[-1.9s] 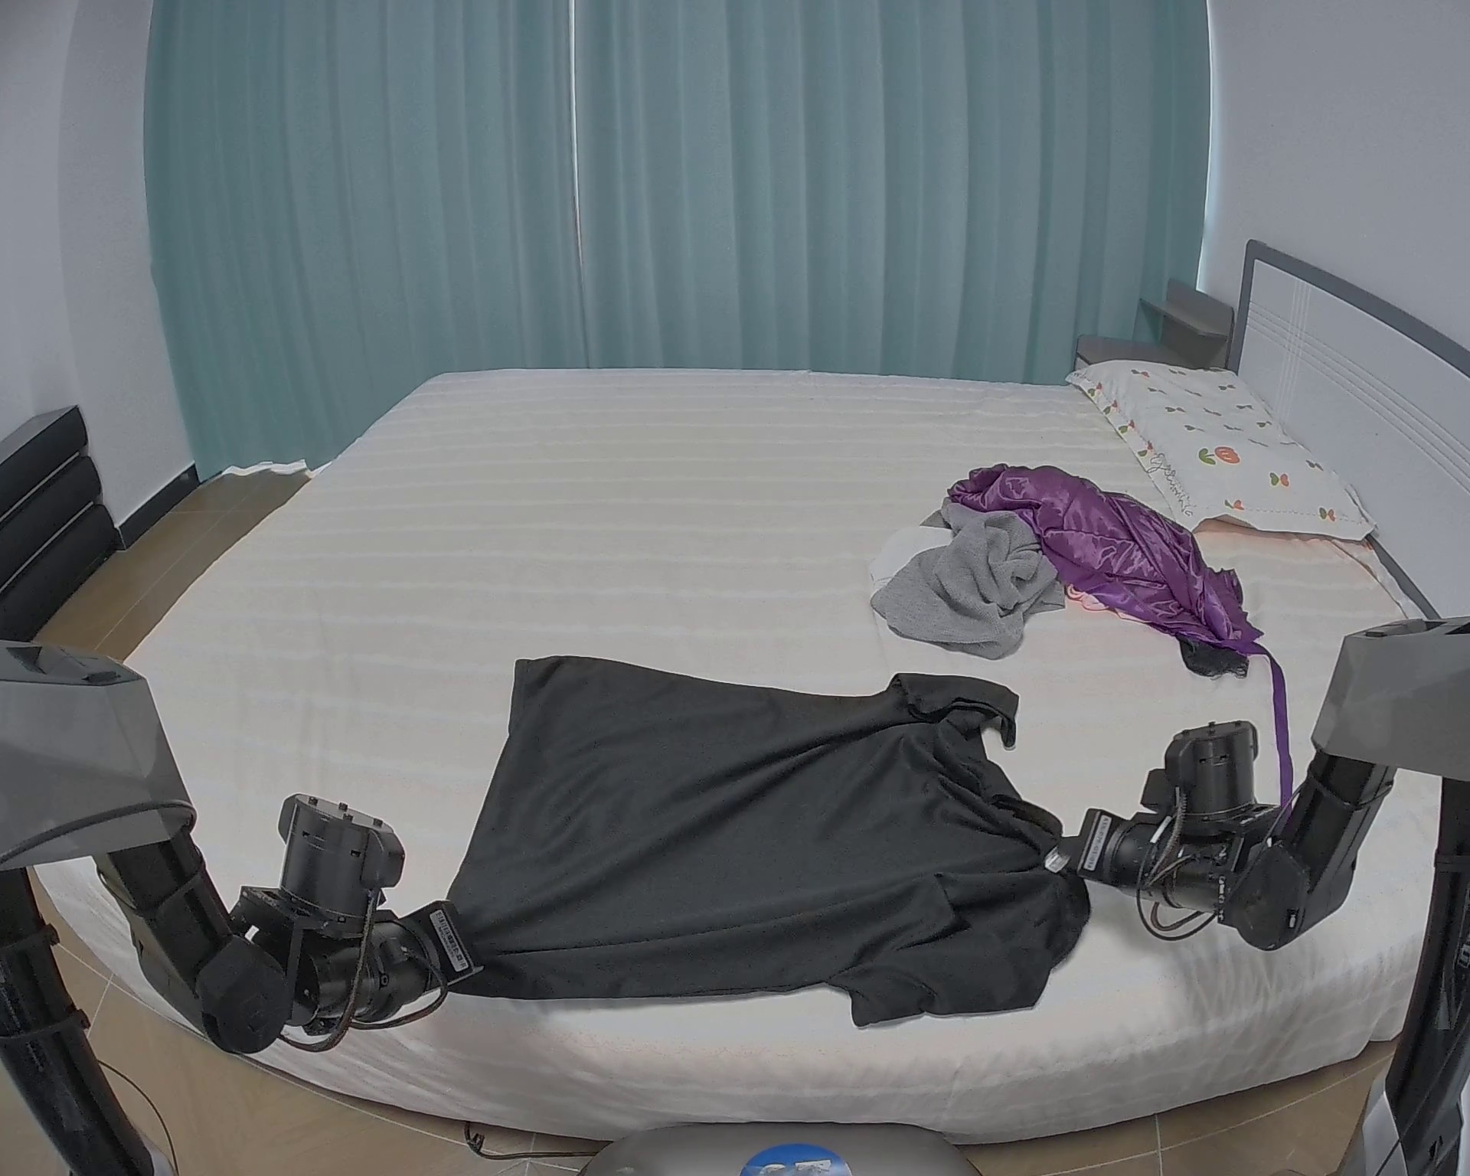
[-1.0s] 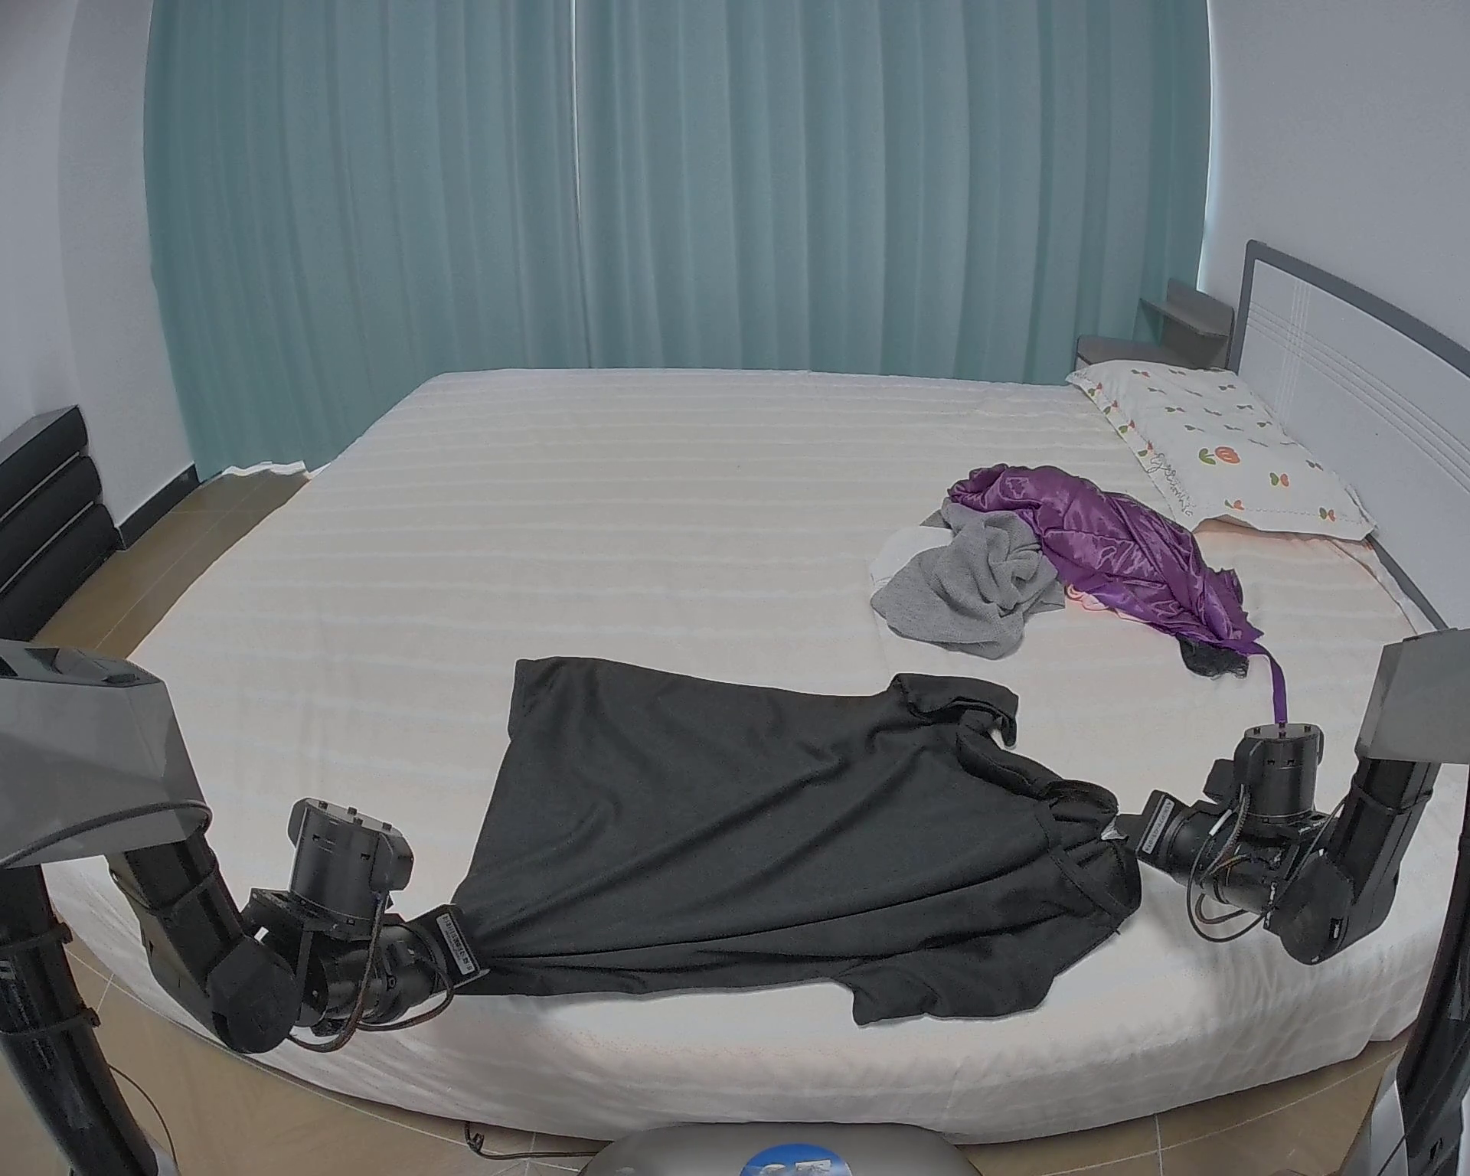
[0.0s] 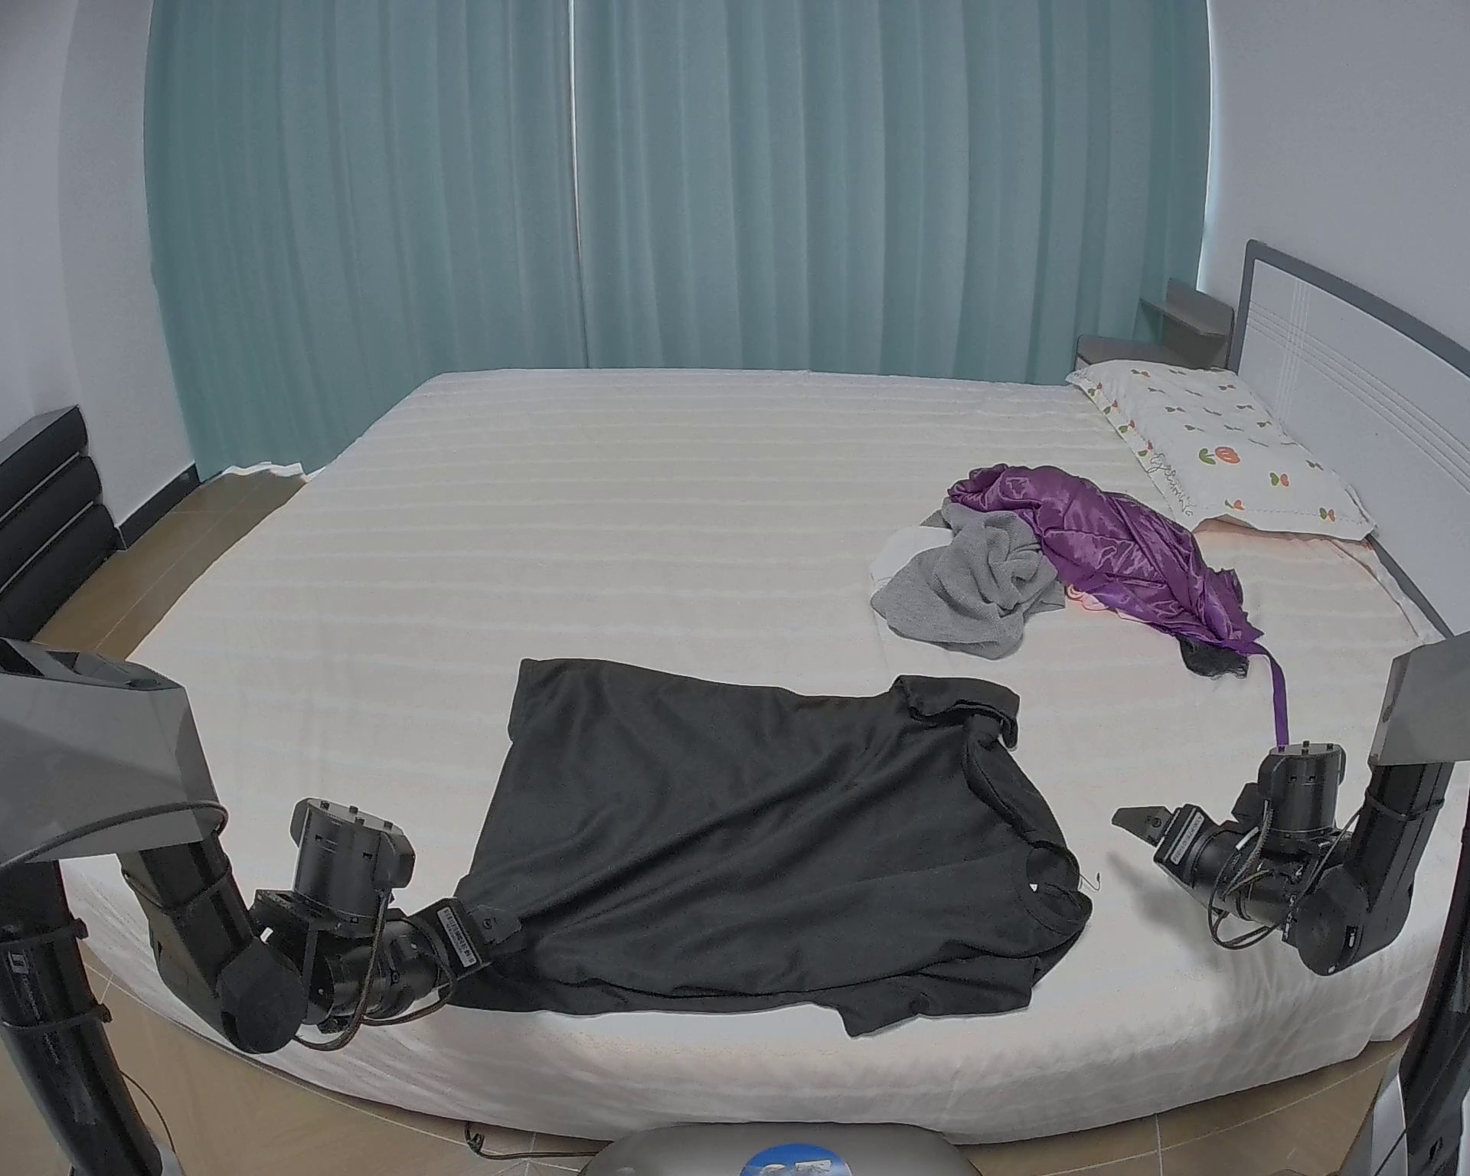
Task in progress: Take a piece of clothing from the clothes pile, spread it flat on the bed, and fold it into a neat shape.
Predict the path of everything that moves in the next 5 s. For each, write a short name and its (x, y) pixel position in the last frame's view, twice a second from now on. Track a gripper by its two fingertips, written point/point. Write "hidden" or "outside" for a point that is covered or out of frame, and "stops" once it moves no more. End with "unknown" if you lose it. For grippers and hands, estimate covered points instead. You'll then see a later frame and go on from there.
black T-shirt: (751, 850) (751, 850) (751, 850) (751, 850) (751, 850) (742, 845) (735, 844) stops
robot's left gripper: (427, 963)/(509, 922) (407, 855)/(487, 794) (474, 702)/(543, 635) (491, 705)/(552, 646) (527, 699)/(534, 692) (479, 670)/(482, 667) (431, 648)/(433, 645) (424, 649)/(426, 645) (424, 657)/(426, 653) stops
robot's right gripper: (1118, 819)/(1175, 870) (1098, 809)/(1151, 866) (1083, 811)/(1136, 870) (1080, 816)/(1133, 875) (1057, 825)/(1114, 880) (1006, 769)/(1068, 824) (900, 691)/(970, 746) (831, 686)/(906, 738) (859, 661)/(928, 712) (906, 524)/(965, 580) (848, 661)/(918, 711)

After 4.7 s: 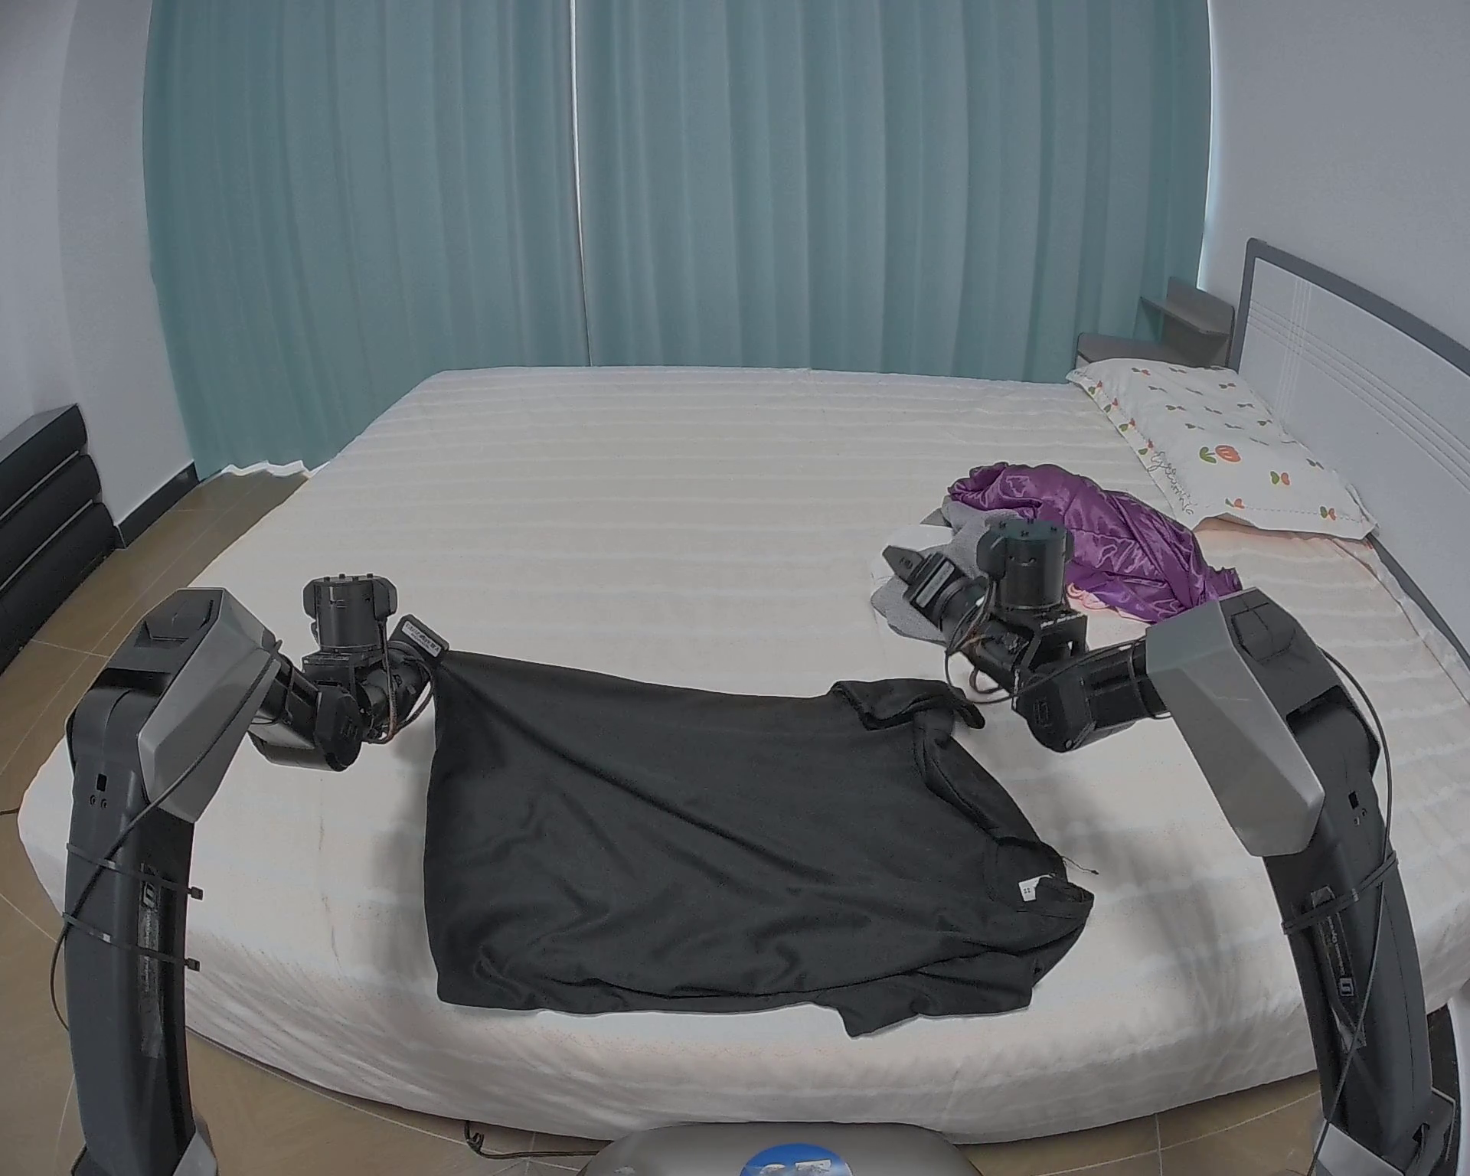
black T-shirt: (719, 843) (728, 842) (736, 841) (737, 841) (737, 841) (737, 841) (737, 841) (737, 833) (736, 811) (740, 824) (740, 827)
robot's left gripper: (425, 660)/(428, 656) (427, 664)/(429, 659) (427, 664)/(429, 660) (427, 663)/(430, 659) (429, 661)/(431, 657) (429, 663)/(431, 659) (430, 665)/(433, 661) (437, 656)/(440, 652) (439, 606)/(441, 602) (449, 640)/(462, 620) (428, 677)/(472, 609)
robot's right gripper: (893, 557)/(955, 613) (856, 711)/(928, 757) (1001, 665)/(1059, 717) (1037, 632)/(1091, 692) (1006, 664)/(1064, 722) (966, 681)/(1031, 720) (962, 670)/(1029, 703) (1012, 649)/(1016, 651) (1047, 566)/(1051, 569) (1003, 613)/(1032, 634) (994, 673)/(1057, 714)

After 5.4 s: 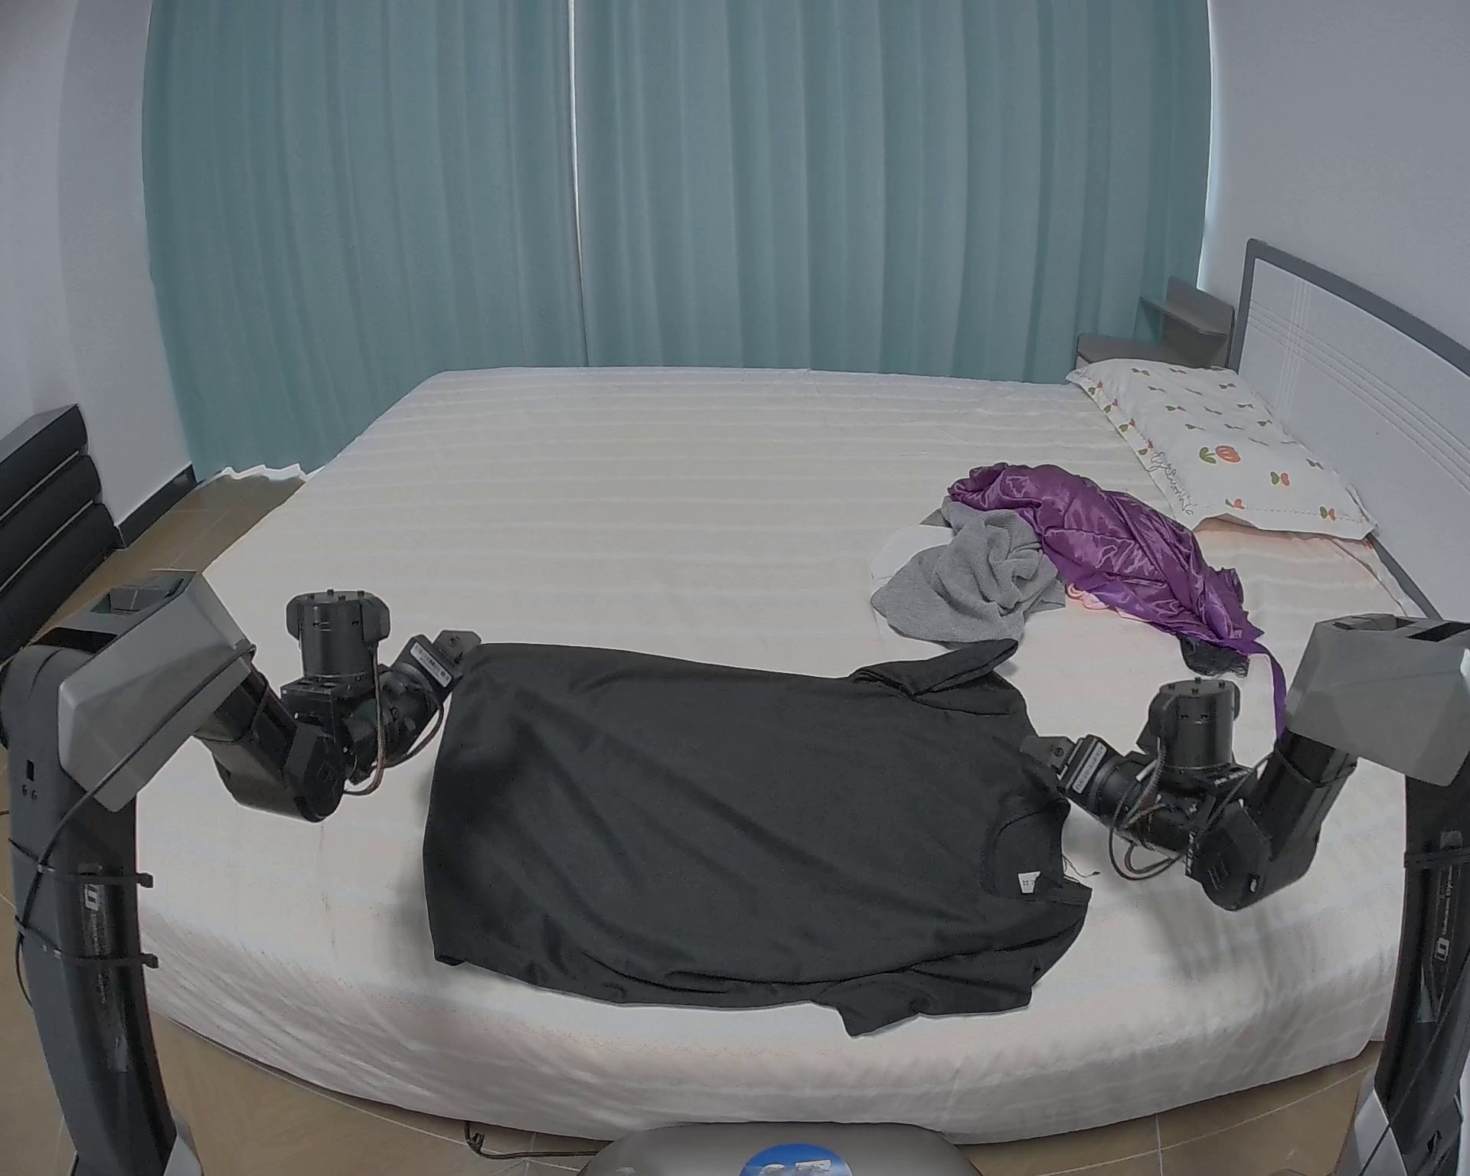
black T-shirt: (740, 827) (741, 804) (742, 786) (742, 783) (740, 780) (734, 775) stops
robot's left gripper: (420, 710)/(472, 639) (424, 867)/(490, 798) (428, 896)/(498, 831) (452, 896)/(522, 837) (464, 858)/(469, 854) (418, 847)/(423, 844) (412, 842)/(417, 839) (415, 838)/(421, 834) (423, 850)/(429, 847) (427, 858)/(432, 855) (427, 861)/(432, 858)
robot's right gripper: (1027, 744)/(1090, 793) (1071, 829)/(1123, 890) (1055, 851)/(1109, 908) (1048, 873)/(1104, 928) (1015, 880)/(1075, 931) (1011, 856)/(1070, 908) (1018, 869)/(1039, 887) (1030, 804)/(1033, 807) (992, 724)/(995, 728) (968, 713)/(1022, 772) (1016, 767)/(1070, 829)

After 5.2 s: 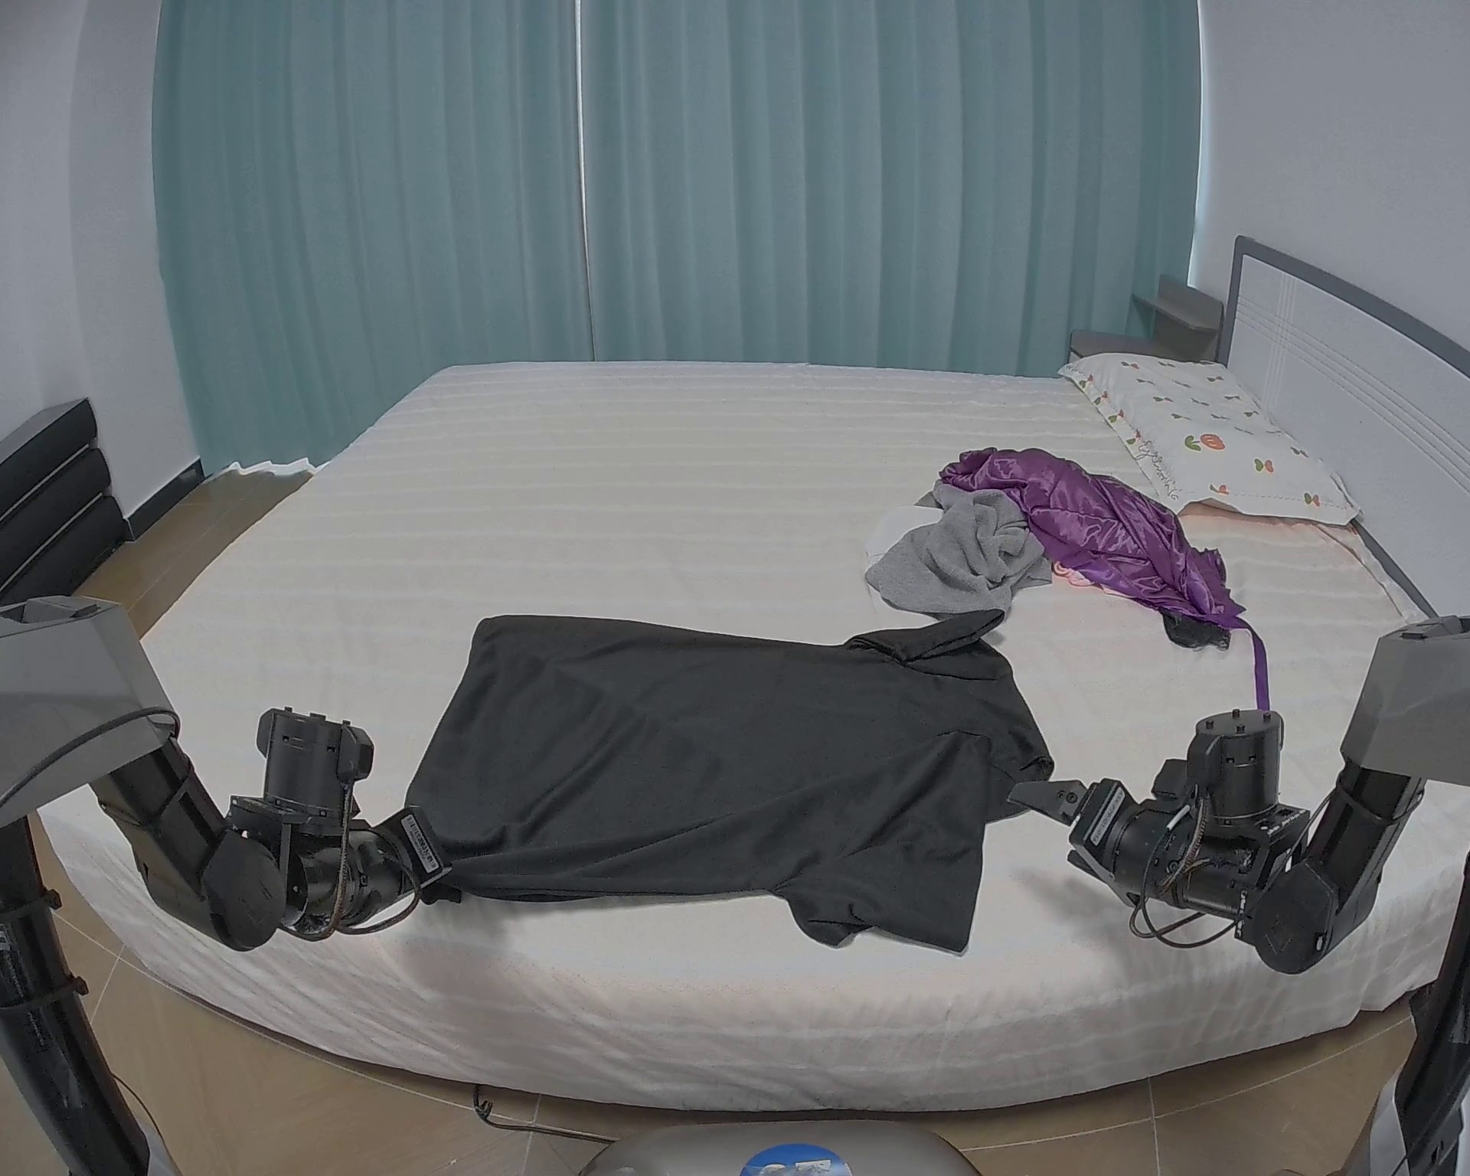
black T-shirt: (728, 769) (728, 769) (728, 769) (728, 773) (728, 776) (734, 798) (740, 819) stops
robot's left gripper: (427, 862)/(433, 859) (427, 864)/(432, 861) (427, 865)/(432, 862) (428, 867)/(433, 864) (424, 876)/(429, 873) (417, 897)/(423, 896) (433, 922)/(439, 920) (435, 926)/(441, 924) (445, 941)/(451, 940) (460, 940)/(468, 938) (413, 918)/(507, 885)
robot's right gripper: (1017, 794)/(1073, 854) (997, 880)/(1061, 930) (940, 907)/(1009, 949) (922, 896)/(965, 921) (991, 909)/(995, 912) (1035, 948)/(1038, 950) (977, 907)/(1044, 953) (984, 891)/(1024, 916) (1042, 916)/(1046, 919) (1064, 913)/(1073, 918) (1056, 864)/(1110, 919)

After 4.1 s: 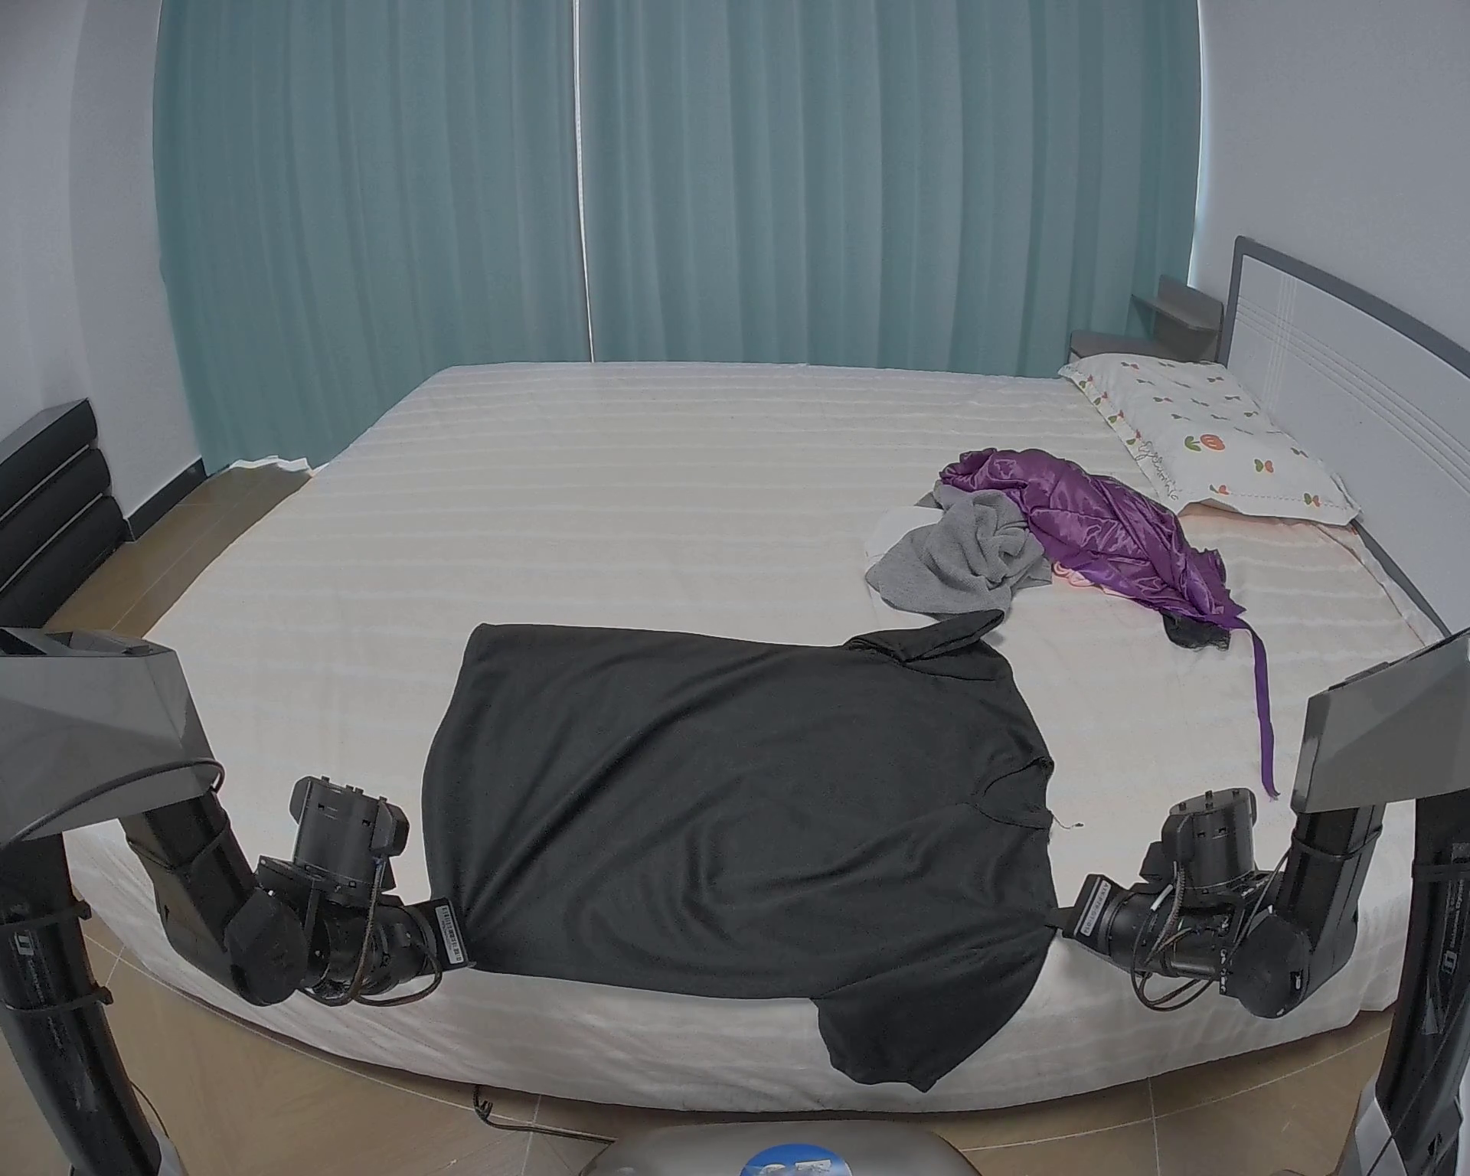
black T-shirt: (749, 825) (749, 825) (749, 826) (752, 828) (788, 833) (807, 837) stops
robot's left gripper: (449, 942)/(455, 941) (454, 944)/(481, 937) (403, 897)/(496, 860) (380, 851)/(470, 806) (382, 853)/(470, 808) (440, 908)/(520, 850) (487, 984)/(570, 925) (519, 967)/(608, 912) (470, 930)/(557, 876) (416, 920)/(515, 879) (437, 931)/(531, 884)
robot's right gripper: (1053, 916)/(1057, 918) (1053, 905)/(1082, 923) (1065, 857)/(1116, 915) (1078, 843)/(1125, 906) (1076, 843)/(1123, 906) (1078, 839)/(1123, 903) (1075, 847)/(1122, 909) stops

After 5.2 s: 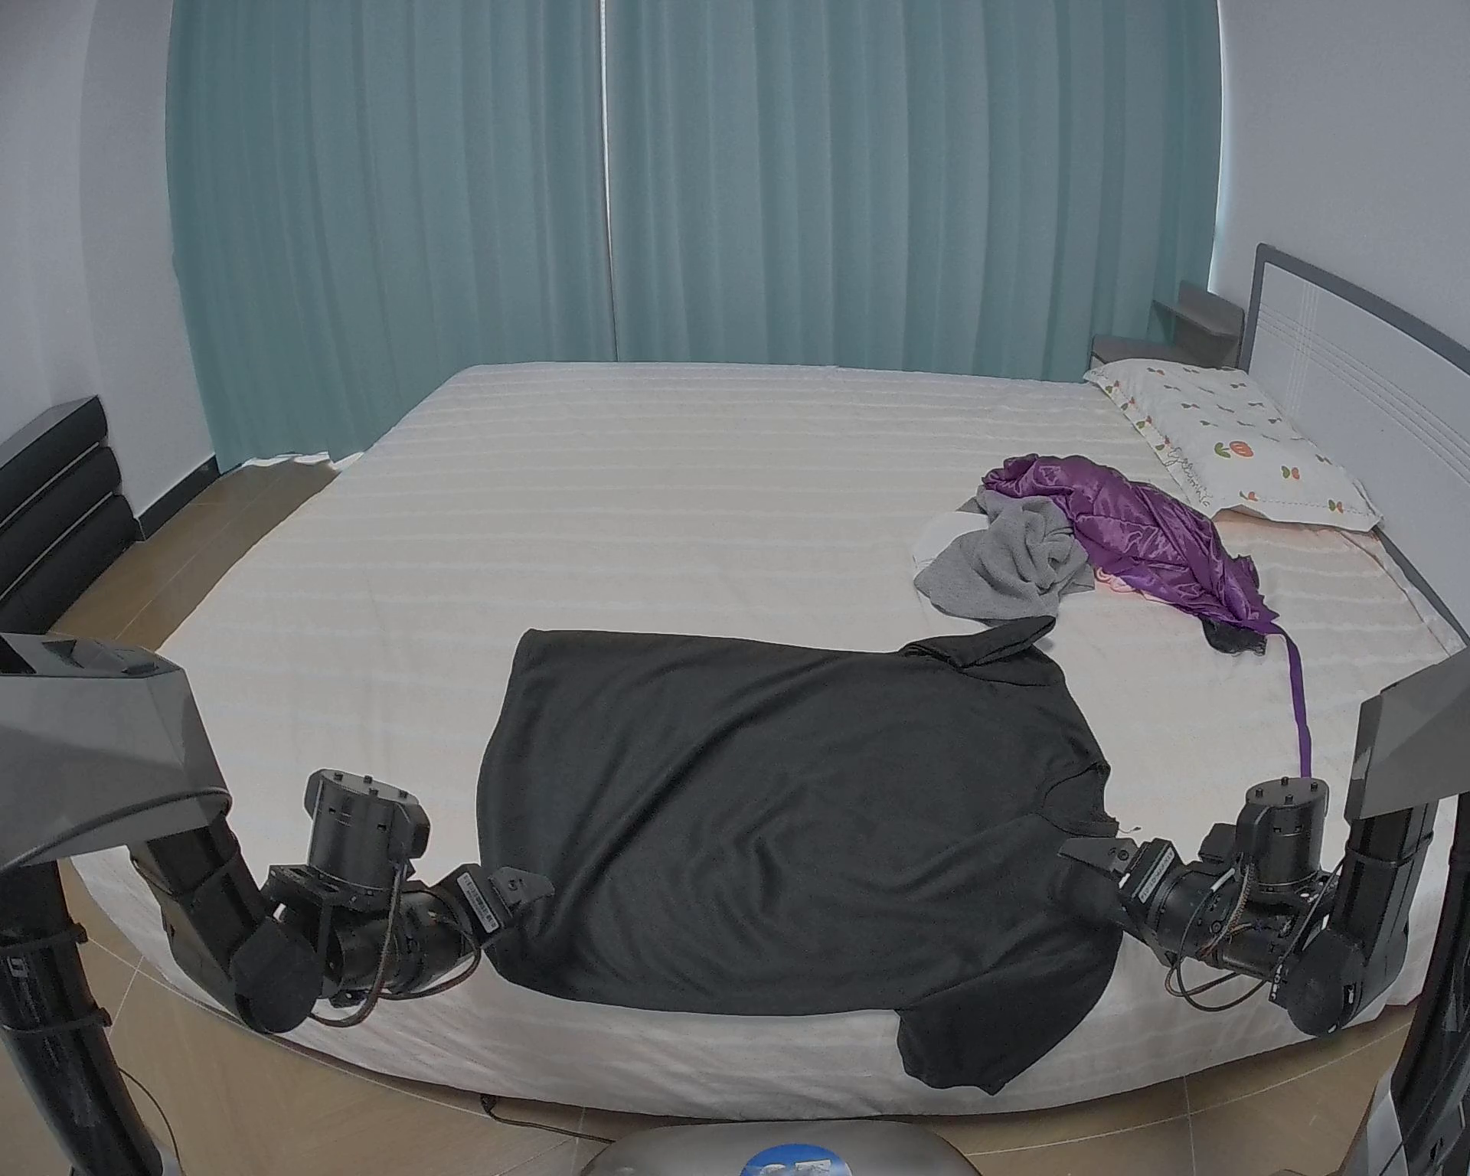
black T-shirt: (806, 838) (806, 838) (806, 838) (806, 838) (806, 838) (806, 838) (806, 838) (806, 838) (807, 837) (815, 831) (831, 822)
robot's left gripper: (461, 941)/(544, 885) (456, 915)/(521, 843) (459, 921)/(522, 848) stops
robot's right gripper: (1067, 850)/(1112, 913) (1065, 856)/(1111, 919) (1087, 839)/(1134, 899) (1110, 826)/(1155, 886) (1117, 871)/(1120, 874) (1157, 858)/(1159, 862) (1182, 841)/(1184, 844) (1108, 838)/(1144, 890) (1081, 874)/(1107, 899) (1143, 871)/(1145, 874) (1180, 852)/(1182, 856)

